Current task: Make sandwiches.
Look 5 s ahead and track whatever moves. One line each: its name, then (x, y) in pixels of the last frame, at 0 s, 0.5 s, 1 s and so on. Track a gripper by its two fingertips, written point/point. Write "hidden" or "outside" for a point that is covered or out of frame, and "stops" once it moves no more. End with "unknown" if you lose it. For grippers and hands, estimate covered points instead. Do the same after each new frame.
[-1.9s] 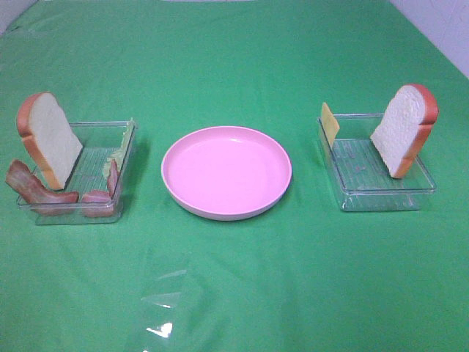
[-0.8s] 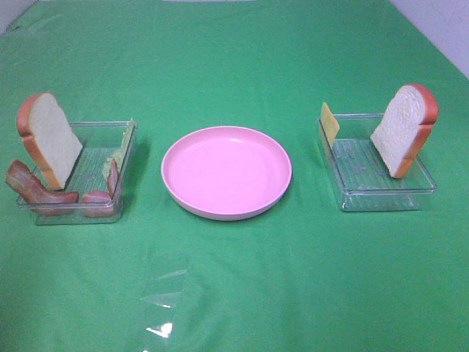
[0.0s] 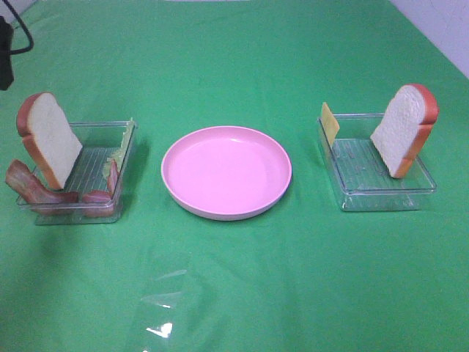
white bread slice: (49, 140) (49, 140) (49, 140) (52, 141) (52, 142) (53, 140) (48, 127) (38, 85) (74, 51) (169, 60) (214, 108)
black robot gripper: outside (0, 116)/(59, 127) (10, 128)/(76, 141) (31, 127)/(64, 137) (35, 128)/(61, 137) (41, 129)/(57, 136) (37, 116)/(52, 122) (28, 73)/(42, 79) (63, 42)/(77, 41) (154, 56)/(168, 49) (201, 107)/(214, 101)

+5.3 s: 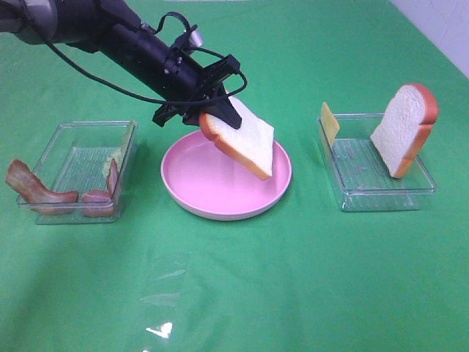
white bread slice: (238, 134) (240, 148) (232, 157) (224, 164) (220, 170) stops
black robot gripper: (226, 134)/(239, 128) (229, 146)/(241, 140) (208, 150)/(244, 141) (186, 151)/(246, 138) (145, 93)/(206, 94) (84, 75)/(150, 86) (73, 104)/(139, 117) (88, 145)/(148, 155) (106, 150)/(130, 154) (111, 151)/(126, 154) (117, 151)/(122, 153)

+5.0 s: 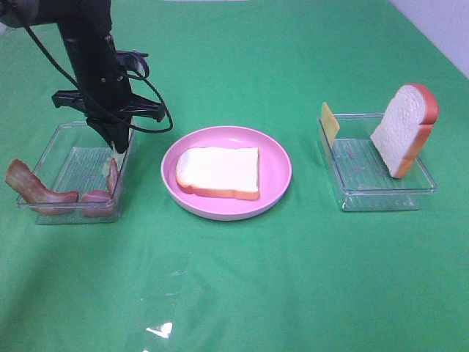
green lettuce leaf: (120, 151) (125, 115) (134, 79) (188, 74) (243, 115) (249, 151) (242, 158) (235, 162) (231, 165) stops
black robot gripper: (117, 151)/(122, 153) (115, 115)/(120, 118) (124, 80)/(130, 82) (179, 77)/(185, 77) (237, 118)/(243, 117) (240, 152)/(246, 152) (219, 155)/(229, 156) (183, 125)/(223, 137) (136, 99)/(199, 117) (86, 124)/(157, 143) (79, 163)/(148, 182)

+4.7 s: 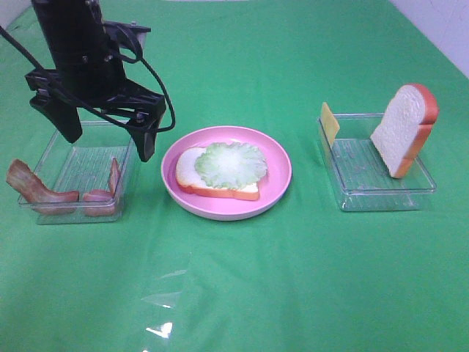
pink bacon strip: (104, 191) (104, 191) (104, 191) (104, 191) (104, 191) (108, 176) (152, 123) (220, 87) (264, 109) (280, 146) (262, 162)
black robot gripper: (73, 142)/(145, 161) (81, 174)/(150, 193) (65, 177)/(132, 189) (82, 179)/(125, 186) (98, 182)/(117, 185) (106, 168)/(112, 169) (139, 114)/(144, 114) (203, 78)/(209, 76) (252, 102)/(258, 100) (264, 142)/(271, 140) (235, 153)/(241, 153)

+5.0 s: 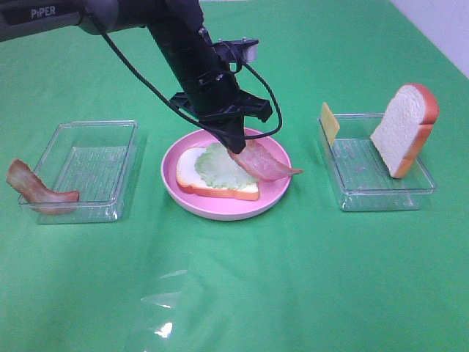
pink bacon strip: (262, 162) (246, 164) (227, 161) (223, 163) stops
brownish bacon strip: (39, 191) (39, 191) (39, 191) (39, 191) (39, 191) (39, 191) (39, 191) (39, 191) (40, 191) (45, 182) (86, 117)
black robot gripper: (235, 153)/(241, 153) (213, 154)/(219, 154) (196, 151)/(201, 152) (138, 118)/(183, 129) (65, 111)/(121, 127) (0, 144)/(41, 157) (0, 175)/(59, 187) (3, 183)/(43, 187) (17, 184)/(32, 185) (26, 174)/(32, 175) (70, 111)/(76, 111)

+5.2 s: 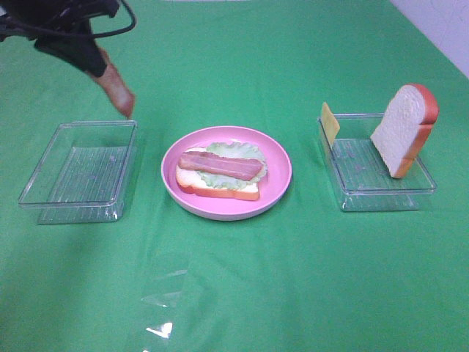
brownish bacon strip: (110, 81) (157, 107) (204, 133) (232, 154) (228, 161) stops
black robot gripper: (95, 76)/(101, 76) (139, 104)/(145, 104) (183, 132)/(189, 133) (202, 149)/(220, 153) (145, 121)/(204, 137) (59, 85)/(116, 107) (0, 90)/(31, 105) (0, 104)/(8, 118) outside outside outside

